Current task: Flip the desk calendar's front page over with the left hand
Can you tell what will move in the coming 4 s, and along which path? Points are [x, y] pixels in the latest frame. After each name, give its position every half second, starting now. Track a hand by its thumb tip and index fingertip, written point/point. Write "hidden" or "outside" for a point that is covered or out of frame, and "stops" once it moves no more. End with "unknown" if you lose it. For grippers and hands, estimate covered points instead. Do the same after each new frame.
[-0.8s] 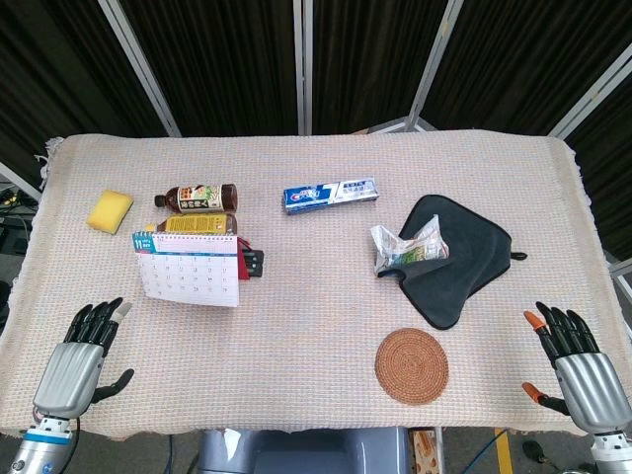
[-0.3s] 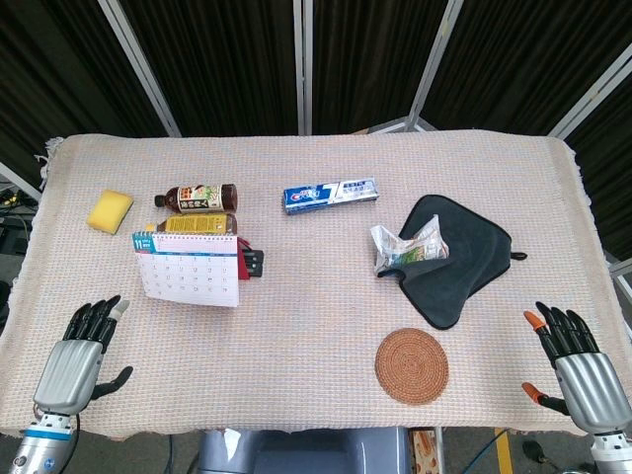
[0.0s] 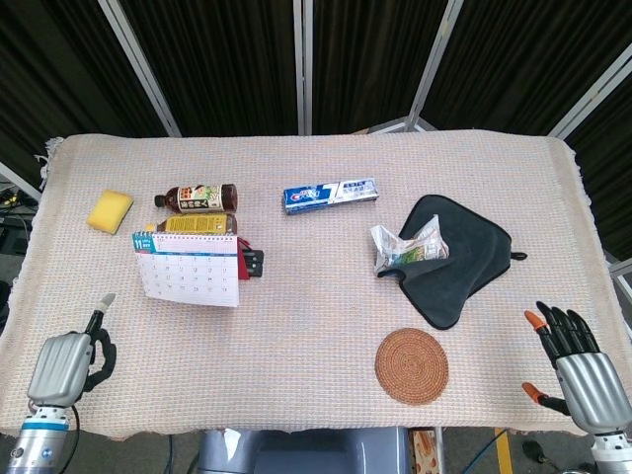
white desk calendar page: [188, 269] [188, 269] [188, 269] [190, 269] [187, 255] [191, 219] [193, 206] [193, 203] [196, 207]
left robot hand: [102, 332]/[113, 294] [96, 334]/[110, 298] [127, 322]/[139, 287] [142, 315]/[153, 284] [149, 296]/[162, 272] [138, 266]/[153, 245] [140, 274]/[146, 231] [146, 287]/[142, 223] [147, 287]/[147, 224]

